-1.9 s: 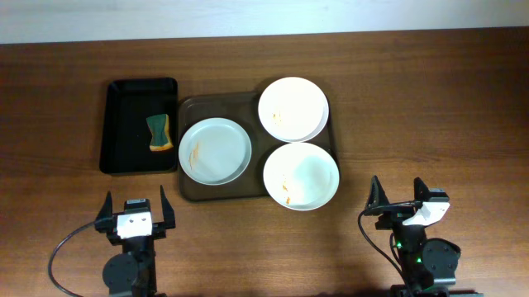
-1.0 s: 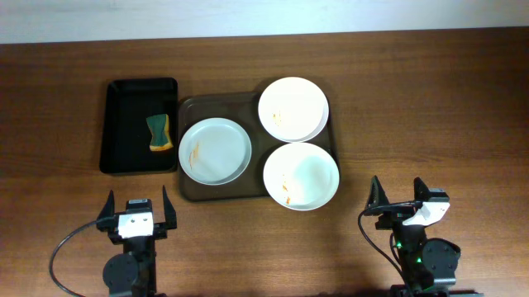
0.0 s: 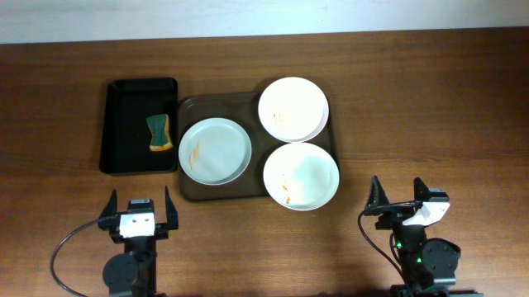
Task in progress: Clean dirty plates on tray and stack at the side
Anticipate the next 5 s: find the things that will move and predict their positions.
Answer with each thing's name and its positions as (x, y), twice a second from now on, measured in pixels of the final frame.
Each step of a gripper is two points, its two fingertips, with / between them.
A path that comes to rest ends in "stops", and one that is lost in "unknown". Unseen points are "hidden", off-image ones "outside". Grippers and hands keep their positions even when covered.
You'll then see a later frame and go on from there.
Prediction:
robot's left gripper: (117, 194)/(164, 190) (117, 188)/(167, 188) (112, 147)/(164, 152) (146, 115)/(186, 121) (138, 117)/(180, 121) (106, 122)/(147, 116) (110, 123)/(149, 117) (124, 130)/(158, 124) (153, 127)/(167, 126) (156, 131)/(164, 130) (161, 133)/(161, 133)
robot's right gripper: (375, 177)/(415, 178) (372, 178)/(412, 177) (383, 163)/(426, 164) (365, 122)/(405, 126) (299, 112)/(333, 113) (250, 130)/(266, 131) (244, 149)/(254, 150) (247, 149)/(248, 149) stops

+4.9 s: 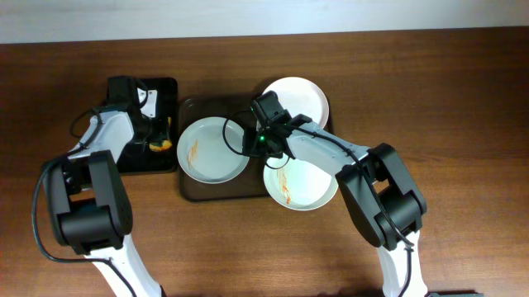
yellow and green sponge: (160, 134) (172, 122) (192, 125) (210, 141) (213, 153) (202, 142) (199, 136) (208, 135) (209, 136) (205, 140) (202, 143)
pale blue-grey plate: (213, 150) (223, 141) (227, 138) (229, 140) (227, 143) (219, 140) (214, 141) (215, 146) (217, 148) (220, 149) (223, 150)
robot's left gripper: (161, 131)/(161, 131) (166, 115)/(166, 115) (201, 127)/(201, 127) (214, 139)/(214, 139) (219, 137)/(219, 137) (202, 137)/(202, 137) (197, 139)/(197, 139) (230, 126)/(230, 126) (183, 152)/(183, 152) (200, 154)/(200, 154) (202, 141)/(202, 141)
robot's right gripper: (247, 149)/(247, 150) (255, 143)/(255, 143) (259, 139)/(259, 139) (264, 139)/(264, 139) (263, 137)/(264, 137) (252, 148)/(253, 148) (251, 148)/(251, 149) (257, 147)/(257, 147) (248, 150)/(248, 150) (258, 140)/(258, 140) (255, 149)/(256, 149)

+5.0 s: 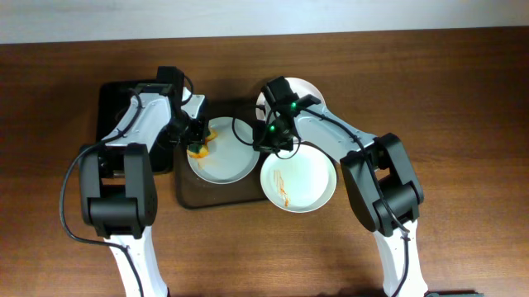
yellow and green sponge: (202, 143) (211, 141) (203, 147) (209, 152) (199, 142) (199, 150) (203, 165) (202, 151) (200, 130) (198, 108) (194, 116)
pale blue-grey plate: (223, 150) (220, 144) (217, 152) (217, 151) (216, 144) (217, 145) (218, 149) (219, 147) (221, 145) (222, 143) (239, 132)
robot's left gripper: (202, 141)/(202, 141) (215, 145)/(215, 145) (200, 138)/(200, 138) (212, 159)/(212, 159) (193, 135)/(193, 135) (190, 156)/(190, 156) (206, 164)/(206, 164) (193, 166)/(193, 166) (199, 133)/(199, 133) (199, 100)/(199, 100) (183, 104)/(183, 104)
robot's right gripper: (255, 149)/(256, 149) (251, 147)/(251, 147) (249, 148)/(249, 148) (250, 149)/(250, 149) (250, 146)/(250, 146) (251, 148)/(251, 148) (251, 148)/(251, 148) (251, 148)/(251, 148) (255, 146)/(255, 146) (256, 149)/(256, 149) (257, 136)/(257, 136)

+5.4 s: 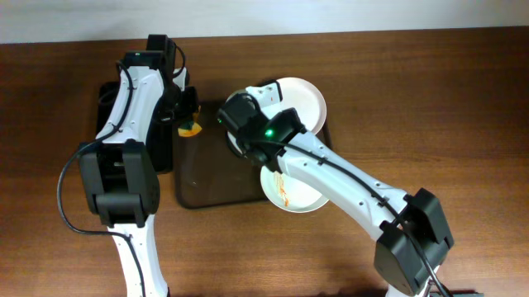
pale blue-grey plate: (252, 124) (264, 104) (293, 93) (385, 116) (383, 129) (390, 130) stops
pale green plate: (298, 178) (298, 178) (298, 178) (298, 178) (298, 178) (298, 178) (298, 178) (296, 182) (296, 185) (305, 175) (309, 172)
pinkish white plate: (291, 110) (291, 110) (291, 110) (291, 110) (291, 110) (291, 110) (291, 110) (292, 113) (298, 116) (303, 107) (302, 104)
large dark brown tray: (253, 149) (253, 149) (253, 149) (253, 149) (253, 149) (253, 149) (253, 149) (252, 151) (254, 150) (262, 143) (263, 143)
robot's right gripper: (286, 120)/(286, 120) (283, 110)/(283, 110) (339, 98)/(339, 98) (416, 136)/(417, 136) (411, 150)/(411, 150) (362, 104)/(387, 111) (324, 134)/(333, 133) (327, 147)/(327, 147) (330, 154)/(330, 154) (339, 148)/(340, 148) (339, 137)/(339, 137)

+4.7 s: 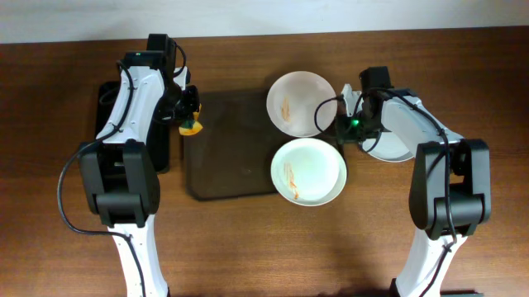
yellow and green sponge: (191, 120) (191, 120) (191, 120) (191, 119) (188, 115) (181, 107) (184, 104) (201, 132) (217, 153) (207, 157) (221, 155)
pale green plate: (308, 172) (309, 173) (309, 175) (308, 176) (287, 171) (243, 156) (229, 153) (226, 150) (227, 145) (226, 152) (226, 146)
robot's left gripper: (191, 116)/(191, 116) (191, 116)/(191, 116) (191, 115)/(191, 115) (191, 115)/(191, 115) (191, 115)/(191, 115) (180, 98)/(180, 98) (184, 98)/(184, 98) (205, 123)/(205, 123) (225, 163)/(225, 163) (202, 149)/(202, 149) (224, 151)/(224, 151)
robot's right gripper: (339, 137)/(339, 137) (340, 141)/(340, 141) (335, 128)/(360, 132) (336, 174)/(348, 177) (339, 185)/(340, 185) (272, 152)/(272, 152) (259, 150)/(267, 152) (260, 152)/(260, 152) stops

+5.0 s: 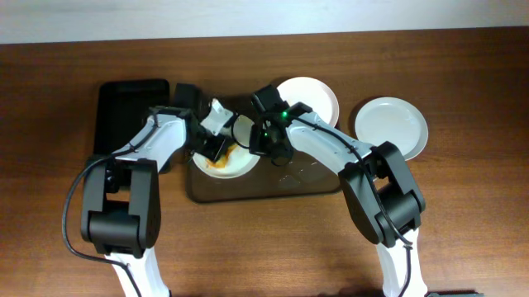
yellow and green sponge: (221, 155) (201, 156) (209, 141) (210, 157) (206, 149) (216, 152) (208, 150) (186, 121) (176, 97) (176, 98) (194, 139)
pale green plate: (226, 146) (223, 154) (224, 147) (224, 153) (224, 152) (225, 151) (222, 151) (232, 147) (251, 124) (234, 128) (224, 137)
robot's left gripper: (224, 151)/(224, 151) (193, 146)/(193, 146) (221, 136)/(221, 136) (205, 157)/(205, 157) (212, 128)/(212, 128) (214, 164)/(214, 164) (207, 135)/(207, 135) (190, 98)/(190, 98) (175, 90)/(175, 90) (175, 90)/(175, 90) (194, 135)/(194, 135)
robot's right gripper: (260, 151)/(260, 151) (255, 151)/(255, 151) (259, 149)/(259, 149) (258, 151)/(258, 151) (260, 149)/(260, 149) (258, 151)/(259, 151) (259, 150)/(259, 150) (259, 154)/(260, 154) (288, 119)/(288, 118) (273, 122)/(273, 122) (257, 140)/(257, 140)

